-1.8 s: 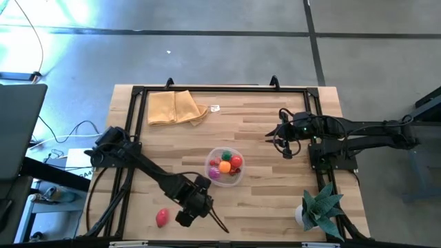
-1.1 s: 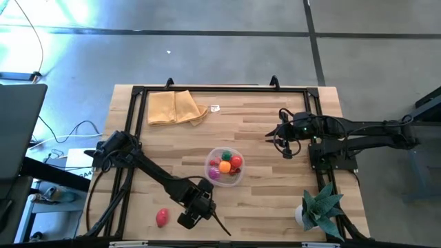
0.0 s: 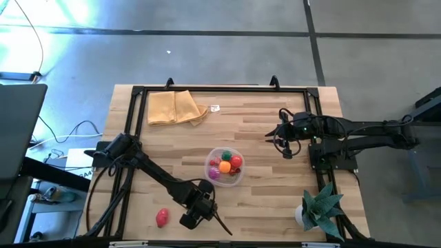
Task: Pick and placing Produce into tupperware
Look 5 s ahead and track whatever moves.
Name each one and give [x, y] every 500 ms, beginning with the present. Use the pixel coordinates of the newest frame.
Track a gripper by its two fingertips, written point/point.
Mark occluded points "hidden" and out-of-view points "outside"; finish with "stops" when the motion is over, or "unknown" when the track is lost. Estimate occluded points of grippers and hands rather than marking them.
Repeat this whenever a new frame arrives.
robot's left gripper: [205, 205]/[201, 213] [204, 205]/[200, 213] [204, 206]/[200, 214] [203, 208]/[201, 212] [203, 208]/[202, 212] [203, 208]/[201, 212] [208, 192]/[206, 196] [217, 153]/[216, 157] stops

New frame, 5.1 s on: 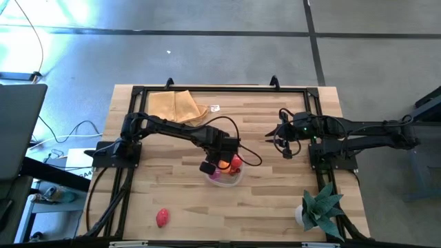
robot's left gripper: [218, 155]/[217, 159] [218, 155]/[217, 159] [219, 156]/[218, 159] [218, 154]/[215, 161] [219, 154]/[216, 160] [218, 153]/[216, 158] [202, 153]/[200, 160] [167, 183]/[168, 190] [163, 199]/[165, 206] [180, 202]/[186, 204] [170, 203]/[177, 205]

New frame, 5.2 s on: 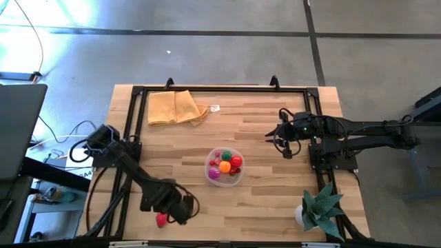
robot's left gripper: [166, 208]/[173, 209] [156, 218]/[163, 217] [154, 218]/[166, 217] [153, 219]/[169, 218] [155, 221]/[169, 220] [156, 221]/[169, 220] [158, 221]/[168, 220] [157, 220]/[167, 219] [153, 222]/[165, 222] stops

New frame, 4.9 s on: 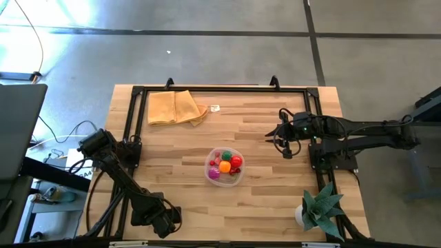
toy orange: [225, 167] [225, 167] [225, 167] [225, 167] [225, 167] [225, 167] [225, 167] [225, 167] [224, 170] [224, 173] [225, 177]
robot's left gripper: [154, 223]/[165, 222] [155, 222]/[165, 222] [158, 203]/[170, 203] [181, 166]/[192, 169] [206, 147]/[216, 152] [212, 151]/[221, 155] [212, 153]/[221, 158] [213, 153]/[221, 158] [211, 151]/[223, 159] [204, 141]/[216, 151] [209, 126]/[207, 140]

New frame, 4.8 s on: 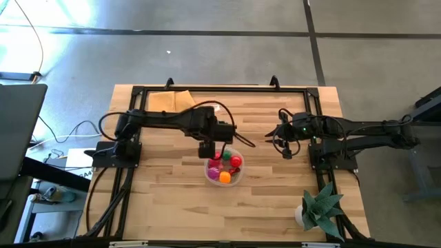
robot's left gripper: [208, 125]/[209, 140] [210, 126]/[207, 140] [215, 125]/[212, 139] [205, 119]/[202, 133] [170, 119]/[170, 135] [157, 118]/[159, 134] [147, 106]/[151, 122] [142, 107]/[145, 123] [135, 125]/[137, 143] [145, 125]/[150, 142] [161, 123]/[166, 138]
robot's right gripper: [265, 141]/[265, 137] [265, 141]/[265, 137] [265, 141]/[265, 137] [264, 140]/[264, 137] [260, 139]/[261, 136] [292, 133]/[291, 131] [312, 132]/[311, 132] [312, 128]/[312, 128] [307, 137]/[307, 137] [305, 141]/[305, 141] [306, 141]/[306, 141]

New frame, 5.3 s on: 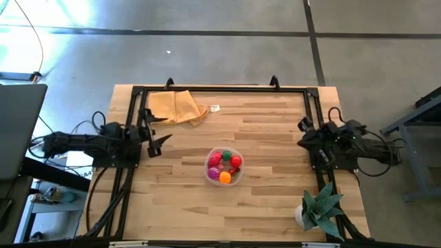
robot's right gripper: [298, 143]/[298, 143] [287, 143]/[287, 143] [282, 145]/[282, 145] [277, 144]/[277, 144] stops

